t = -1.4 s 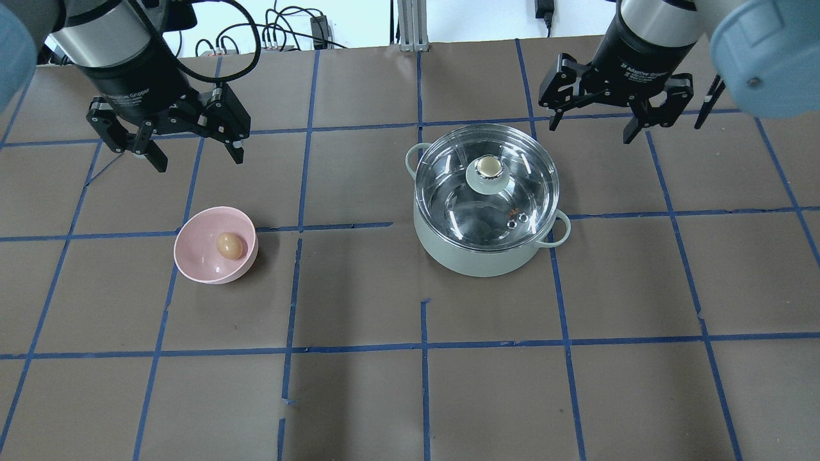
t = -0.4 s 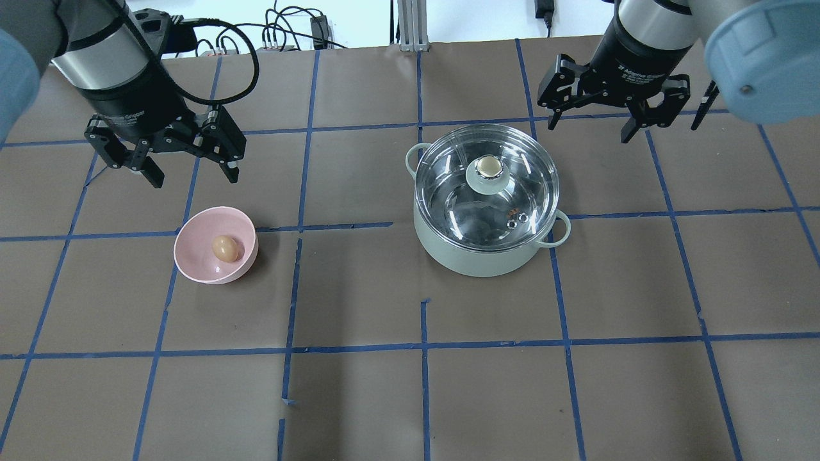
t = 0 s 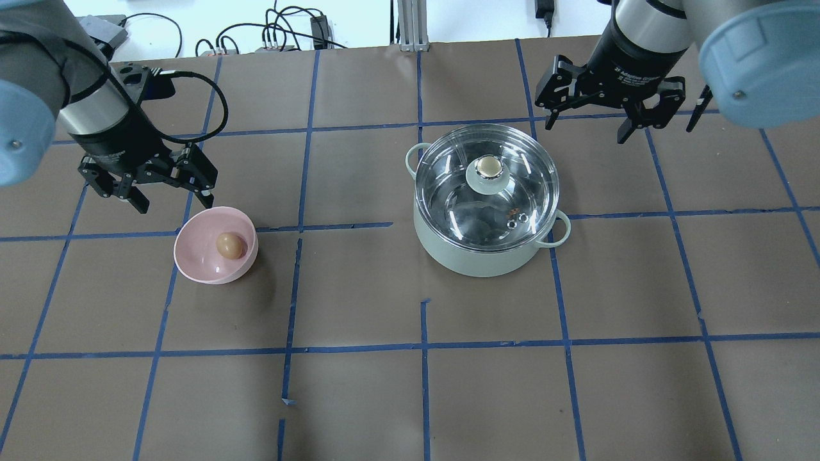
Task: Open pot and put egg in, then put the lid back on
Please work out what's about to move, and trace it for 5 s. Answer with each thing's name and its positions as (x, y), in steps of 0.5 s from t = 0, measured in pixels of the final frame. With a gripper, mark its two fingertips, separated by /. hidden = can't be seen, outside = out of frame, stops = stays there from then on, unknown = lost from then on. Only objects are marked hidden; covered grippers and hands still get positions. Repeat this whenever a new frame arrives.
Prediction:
glass pot lid: (487, 187) (487, 187) (487, 187) (487, 187) (487, 187) (487, 187) (487, 187) (492, 170) (510, 149) (558, 117) (575, 106)
robot's left gripper: (151, 207)/(211, 202) (166, 213)/(219, 208) (187, 226)/(236, 216) (190, 246)/(236, 229) (194, 252)/(238, 232) (194, 249)/(238, 229) (200, 251)/(243, 231) stops
robot's right gripper: (551, 124)/(617, 137) (528, 117)/(589, 130) (483, 131)/(539, 144) (474, 150)/(528, 162) (471, 154)/(524, 165) (467, 164)/(518, 173) (466, 168)/(511, 176) (474, 165)/(502, 170) (494, 130)/(524, 134) (545, 97)/(577, 101) (568, 77)/(603, 82)

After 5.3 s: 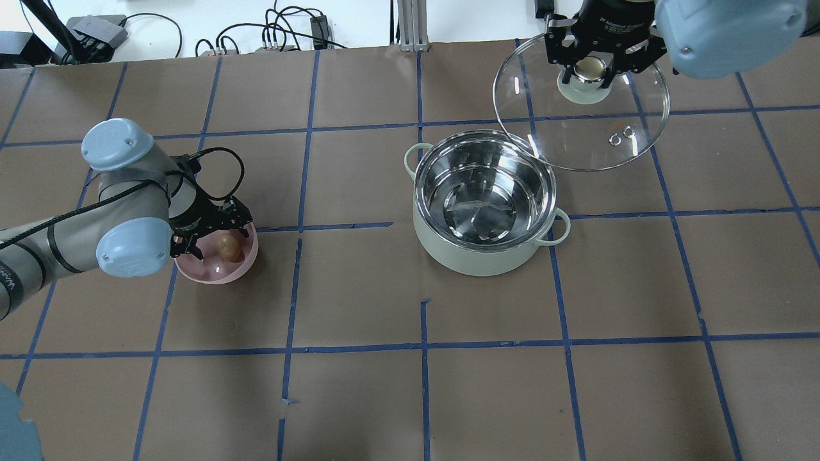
glass pot lid: (582, 101) (592, 100) (602, 98) (607, 99) (606, 102) (605, 102) (604, 102) (612, 102) (624, 101) (636, 100) (643, 100)
brown egg: (229, 248) (229, 248) (229, 248) (229, 249) (227, 245) (223, 227) (219, 209) (269, 191) (341, 174) (412, 157) (448, 161)
robot's left gripper: (205, 252)/(247, 233) (206, 254)/(247, 235) (209, 255)/(246, 238) (214, 254)/(244, 240) (219, 251)/(240, 241) (217, 247)/(238, 237) (209, 222)/(231, 212) (250, 178)/(274, 170) (338, 163)/(362, 154) (408, 160)/(434, 150) (443, 160)/(468, 153)
robot's right gripper: (568, 73)/(604, 78) (587, 70)/(622, 74) (596, 73)/(631, 76) (595, 77)/(631, 80) (594, 80)/(629, 83) (593, 80)/(628, 83) (592, 80)/(628, 83) (592, 80)/(628, 83) (597, 80)/(632, 82) (624, 79)/(660, 80) (631, 79)/(667, 79)

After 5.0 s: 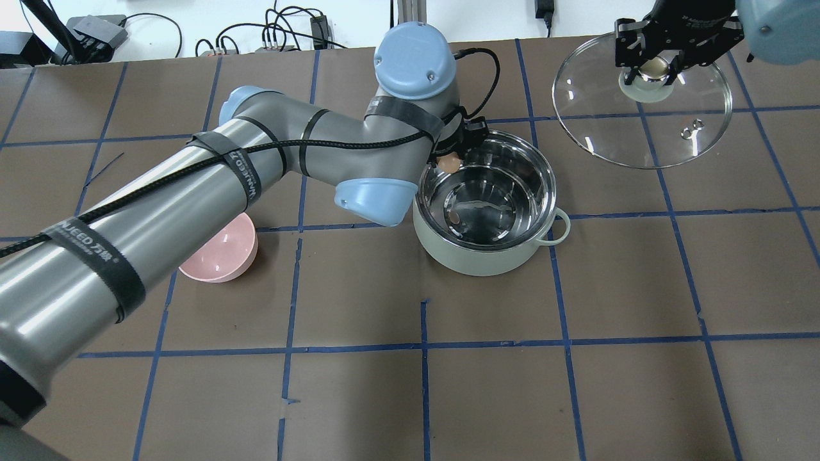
glass pot lid: (643, 100) (641, 103) (639, 104) (637, 104) (637, 105) (634, 113) (629, 122) (577, 136) (525, 150) (511, 165) (491, 187)
brown egg: (448, 161) (456, 170) (462, 178) (461, 186) (455, 188) (448, 186) stops
robot's left gripper: (443, 160)/(468, 153) (451, 164)/(475, 158) (453, 173)/(477, 169) (452, 179)/(477, 175) (446, 176)/(482, 170) (412, 155)/(459, 144) (333, 141)/(387, 127) (218, 147)/(281, 133) (149, 148)/(219, 138) (153, 150)/(224, 147) (141, 148)/(212, 144)
robot's right gripper: (631, 79)/(667, 79) (629, 82)/(665, 82) (627, 83)/(663, 83) (626, 83)/(662, 83) (626, 84)/(662, 84) (623, 92)/(659, 92) (611, 103)/(646, 103) (559, 112)/(593, 114) (506, 135)/(537, 140) (484, 158)/(514, 163) (481, 167)/(510, 173)

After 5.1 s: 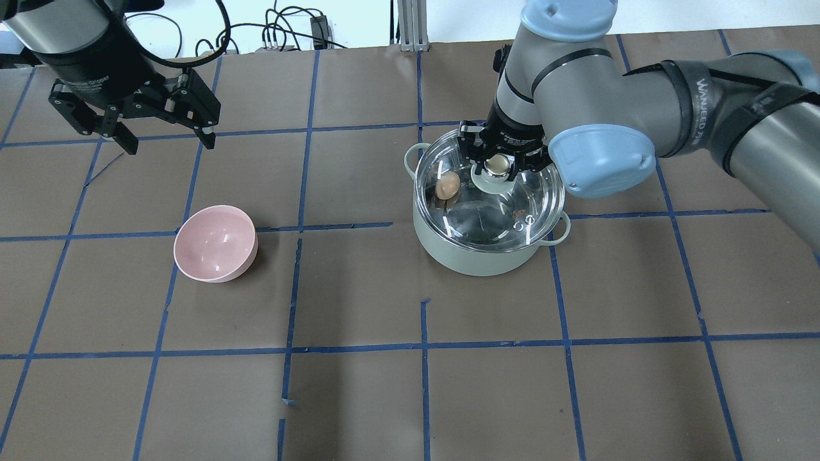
robot's right gripper: (481, 169)/(510, 175) (475, 172)/(504, 178) (475, 172)/(504, 178) (475, 173)/(504, 179) (476, 172)/(505, 178) (477, 173)/(505, 178) (477, 172)/(506, 177) (475, 170)/(509, 176) (497, 136)/(536, 142) (537, 97)/(598, 108) (550, 102)/(619, 114)

